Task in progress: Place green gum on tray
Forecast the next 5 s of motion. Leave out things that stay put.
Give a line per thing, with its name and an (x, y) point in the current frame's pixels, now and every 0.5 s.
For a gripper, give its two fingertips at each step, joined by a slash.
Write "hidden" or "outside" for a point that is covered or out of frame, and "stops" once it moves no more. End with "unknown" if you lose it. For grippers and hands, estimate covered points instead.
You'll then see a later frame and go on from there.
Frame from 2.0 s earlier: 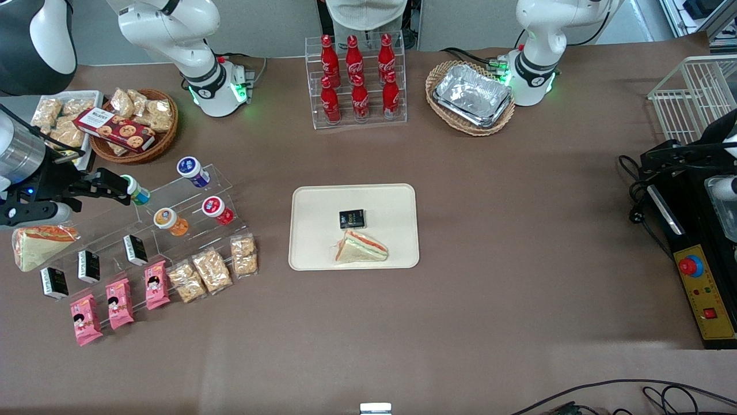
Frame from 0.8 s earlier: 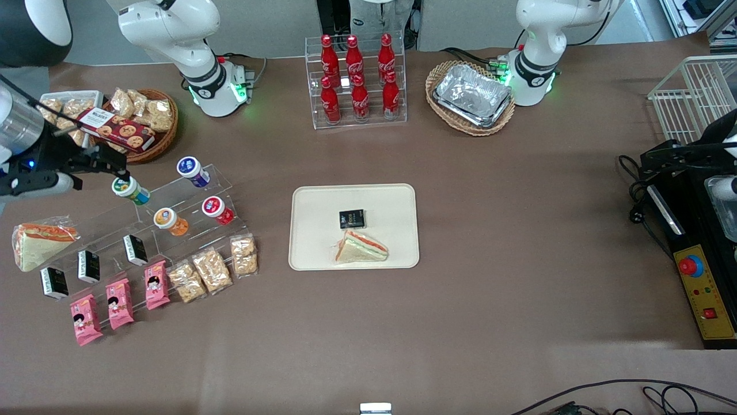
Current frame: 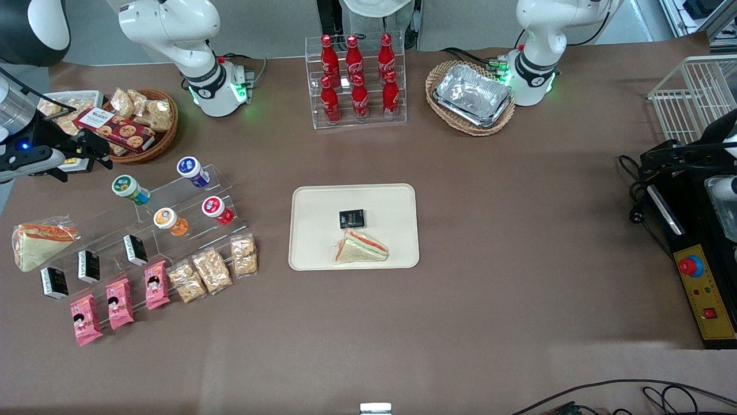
green gum bottle: (131, 190) (131, 190) (131, 190) (131, 190) (131, 190) (131, 190) (131, 190) (130, 190) (129, 189) (116, 184) (103, 174)
gripper: (69, 179)/(110, 167) (77, 185)/(114, 175) (87, 186)/(122, 180) (98, 191)/(132, 185) (106, 193)/(139, 189) (110, 192)/(142, 187) (112, 191)/(142, 186) (119, 191)/(139, 189) (120, 191)/(140, 188) (105, 184)/(127, 181) (89, 170)/(114, 167)

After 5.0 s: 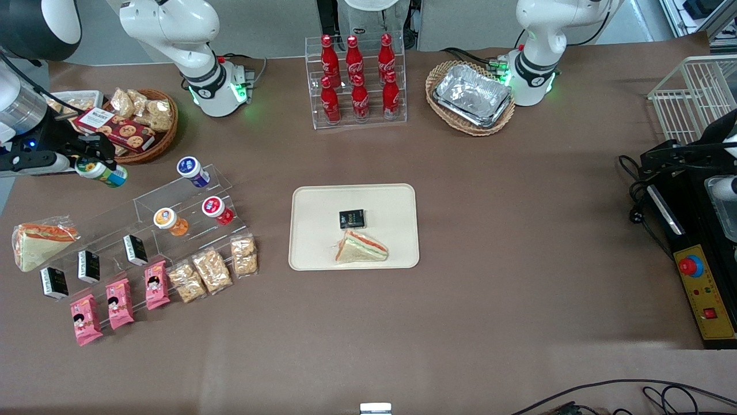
green gum bottle: (101, 173) (157, 179) (231, 185) (284, 204) (297, 211) (302, 211) stops
gripper: (90, 170)/(115, 167) (145, 171)/(170, 171) (222, 177)/(245, 179) (275, 198)/(296, 201) (287, 209)/(306, 212) (295, 208)/(313, 211) (298, 207)/(316, 211) (298, 208)/(316, 212) (295, 207)/(319, 212) (293, 209)/(318, 214) (283, 208)/(309, 214)

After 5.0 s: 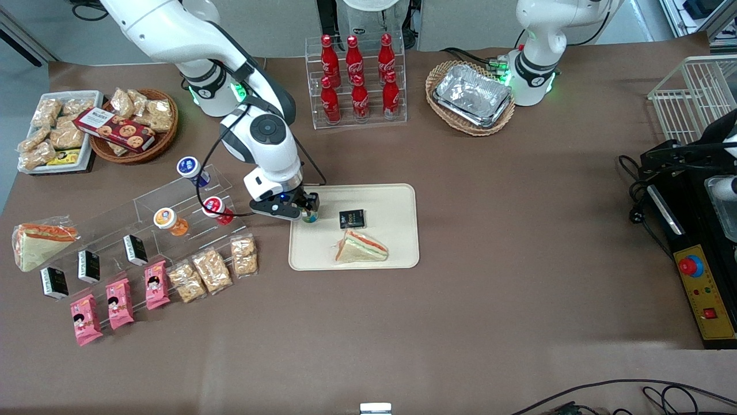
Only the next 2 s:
gripper: (283, 208)/(309, 214) (236, 206)/(267, 209) (162, 212)/(197, 212) (108, 216)/(143, 212) (86, 214)/(123, 208)

